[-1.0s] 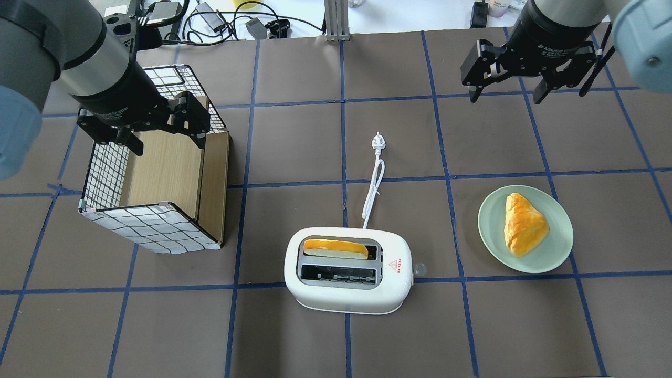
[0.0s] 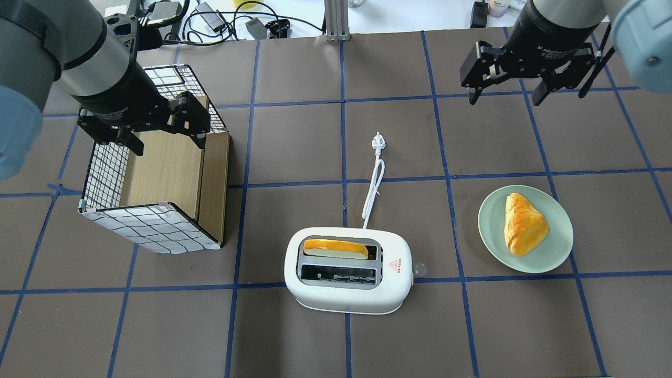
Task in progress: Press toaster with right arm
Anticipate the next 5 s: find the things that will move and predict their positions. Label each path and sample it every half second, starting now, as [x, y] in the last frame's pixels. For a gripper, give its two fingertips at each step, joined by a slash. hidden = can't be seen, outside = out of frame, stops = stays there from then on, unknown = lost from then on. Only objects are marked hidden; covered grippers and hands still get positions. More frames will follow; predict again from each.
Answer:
robot's right gripper: [474, 99]/[532, 101] [481, 132]/[540, 136] [509, 184]/[520, 186] [497, 231]/[497, 231] [471, 251]/[471, 251] [446, 253]/[446, 253] [430, 264]/[430, 264] [428, 269]/[428, 269] [422, 271]/[423, 271] stops

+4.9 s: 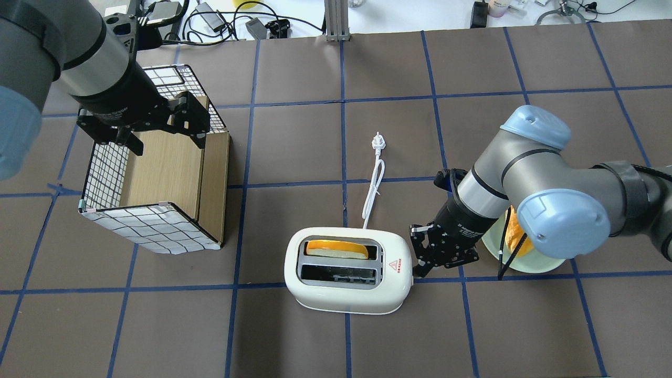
robot's right gripper: [420, 272]/[420, 272] [419, 274]/[419, 274] [418, 274]/[418, 274] [425, 263]/[425, 263] [435, 232]/[435, 232] [458, 187]/[458, 187] [469, 135]/[504, 139] [478, 105]/[538, 105] [469, 109]/[530, 108] [457, 112]/[515, 111] [459, 93]/[517, 92]

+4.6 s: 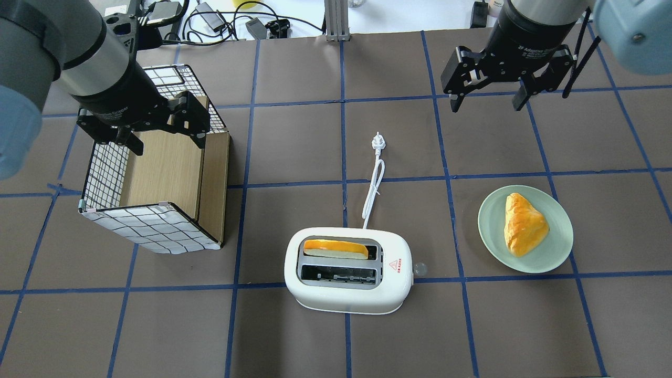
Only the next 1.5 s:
robot's right gripper: [456, 108]/[513, 107] [462, 91]/[520, 90] [473, 93]/[532, 91] [472, 104]/[531, 103]

